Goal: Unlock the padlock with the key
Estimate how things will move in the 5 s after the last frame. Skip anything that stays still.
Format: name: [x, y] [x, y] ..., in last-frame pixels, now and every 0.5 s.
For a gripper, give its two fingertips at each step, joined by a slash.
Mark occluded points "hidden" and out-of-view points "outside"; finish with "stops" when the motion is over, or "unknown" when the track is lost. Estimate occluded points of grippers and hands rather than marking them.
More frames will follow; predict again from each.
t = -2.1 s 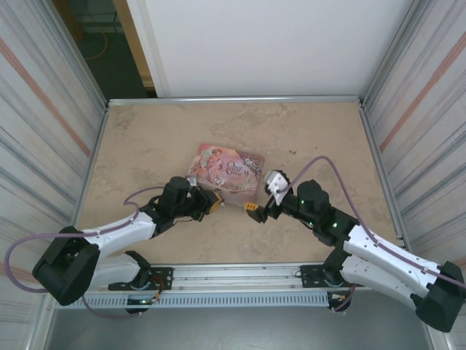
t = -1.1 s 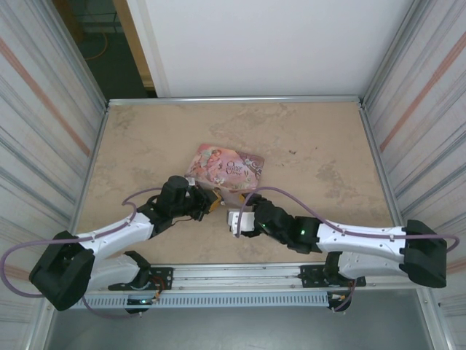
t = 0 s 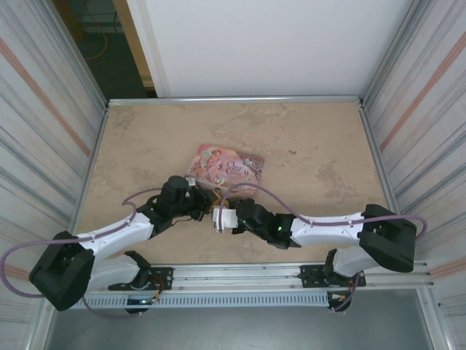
small blue padlock: [218, 196] [218, 196] [218, 196] [217, 196] [218, 196] [218, 196] [217, 196] [216, 195] [216, 195] [221, 199] [227, 203]
robot's left gripper: [220, 200]/[220, 199] [220, 200]/[220, 199] [219, 201]/[220, 200] [219, 201]/[220, 200] [219, 201]/[220, 200] [219, 201]/[220, 200] [219, 201]/[220, 200] [218, 200]/[219, 199] [218, 198]/[219, 197] [223, 206]/[224, 205] [229, 210]/[230, 208]
robot's right gripper: [224, 210]/[225, 202] [222, 207]/[223, 202] [222, 205]/[223, 201] [221, 206]/[222, 199] [227, 208]/[228, 201] [225, 206]/[226, 201] [223, 204]/[223, 200] [222, 202]/[222, 201] [222, 199]/[222, 199] [226, 207]/[227, 207] [232, 211]/[232, 210]

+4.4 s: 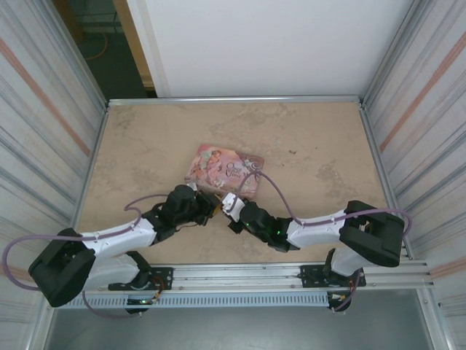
pink illustrated tin box: [224, 174] [227, 176] [228, 176] [234, 172] [239, 171] stops
small blue padlock: [219, 198] [226, 203] [231, 202] [240, 196] [248, 195] [250, 195] [251, 193] [245, 193] stops
small silver key: hidden hidden hidden [247, 199] [252, 199] [254, 200] [255, 197] [244, 197] [235, 198] stops
robot's left gripper: [222, 204]/[223, 202] [229, 209]/[229, 208] [226, 216]/[232, 207] [208, 207]/[215, 196] [202, 206]/[210, 195] [202, 207]/[210, 196] [203, 208]/[211, 197] [201, 206]/[209, 194] [196, 202]/[204, 190] [190, 195]/[199, 183] [197, 178]/[207, 169]
robot's right gripper: [225, 205]/[226, 204] [232, 211]/[232, 210] [235, 207]/[235, 207] [243, 202]/[243, 202] [253, 201]/[253, 201] [255, 200]/[255, 200] [255, 198]/[255, 198] [256, 203]/[263, 205] [258, 196]/[274, 198] [256, 191]/[274, 190] [250, 194]/[268, 191]

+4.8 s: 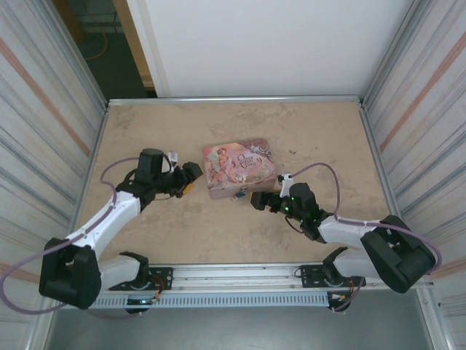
pink illustrated tin box: [240, 168] [242, 168] [245, 168] [247, 168] stops
small blue padlock: [241, 194] [243, 194] [245, 193] [248, 193] [250, 192] stops
small silver key: [235, 198] [237, 197] [239, 197] [241, 196] [244, 196] [245, 196] [245, 196] [245, 196] [245, 196] [246, 198] [247, 200]
robot's left gripper: [195, 184]/[204, 174] [201, 172]/[210, 163] [209, 171]/[217, 162] [214, 174]/[221, 168] stops
robot's right gripper: [252, 193]/[269, 191] [250, 194]/[267, 191] [250, 194]/[268, 190] [253, 195]/[270, 192] [258, 197]/[273, 195] [253, 201]/[265, 199] [249, 196]/[260, 194] [248, 191]/[258, 189] [248, 190]/[254, 189] stops

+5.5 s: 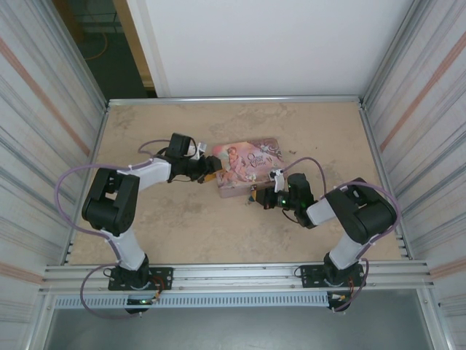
pink illustrated tin box: [249, 168] [246, 169] [243, 169] [241, 169] [237, 166] stops
small blue padlock: [253, 196] [254, 197] [255, 197] [256, 195] [257, 190] [258, 189] [259, 188] [261, 185] [266, 180] [272, 180] [277, 187]
small silver key: [248, 202] [250, 202] [251, 203] [252, 201] [254, 195] [256, 195] [256, 194] [258, 191] [263, 186] [268, 186] [274, 194]
robot's left gripper: [216, 176]/[224, 170] [215, 182]/[222, 176] [215, 184]/[223, 179] [215, 189]/[222, 184] [214, 192]/[221, 186] [214, 193]/[221, 187] [213, 193]/[221, 188] [212, 195]/[220, 189] [209, 197]/[218, 191] [195, 189]/[207, 184] [167, 190]/[185, 185]
robot's right gripper: [253, 192]/[253, 192] [256, 193]/[256, 193] [257, 191]/[257, 191] [258, 189]/[258, 189] [258, 183]/[259, 183] [260, 184]/[260, 184] [260, 182]/[260, 182] [262, 179]/[262, 180] [269, 175]/[269, 175] [275, 175]/[275, 175] [280, 180]/[280, 180]

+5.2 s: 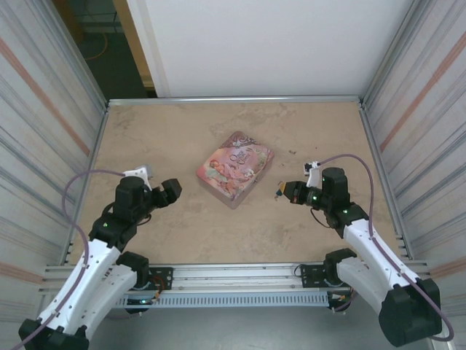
small blue padlock: [280, 191] [282, 202] [282, 219] [276, 225] [271, 231] stops
small silver key: [276, 198] [280, 209] [280, 225] [275, 232] [270, 238] stops
robot's left gripper: [158, 189]/[178, 183] [146, 189]/[169, 183] [143, 190]/[167, 184] [143, 191]/[167, 185] [143, 192]/[167, 186] [142, 192]/[166, 186] [142, 192]/[166, 186] [142, 192]/[166, 186] [140, 192]/[165, 186] [134, 186]/[159, 179] [128, 185]/[154, 177]
robot's right gripper: [282, 186]/[282, 186] [283, 197]/[284, 197] [282, 213]/[282, 213] [276, 222]/[277, 222] [270, 226]/[270, 226] [267, 227]/[267, 227] [265, 228]/[265, 228] [265, 227]/[269, 227] [268, 212]/[275, 213] [285, 192]/[298, 194] [302, 179]/[327, 183]

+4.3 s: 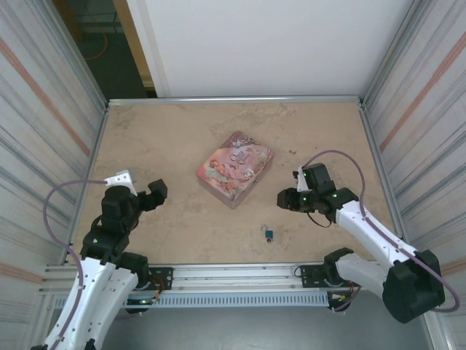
robot's left gripper: [136, 189]/[161, 182] [130, 184]/[156, 176] [124, 185]/[151, 178] [113, 183]/[143, 176] [110, 183]/[141, 177] [112, 185]/[142, 179] [112, 185]/[142, 179] [115, 186]/[145, 180] [119, 184]/[146, 177] [123, 177]/[149, 171] [132, 169]/[158, 167]
robot's right gripper: [278, 200]/[287, 201] [295, 183]/[315, 186] [317, 171]/[343, 176] [321, 175]/[346, 181] [317, 172]/[342, 177] [313, 166]/[337, 168] [311, 167]/[335, 169] [312, 156]/[336, 158] stops

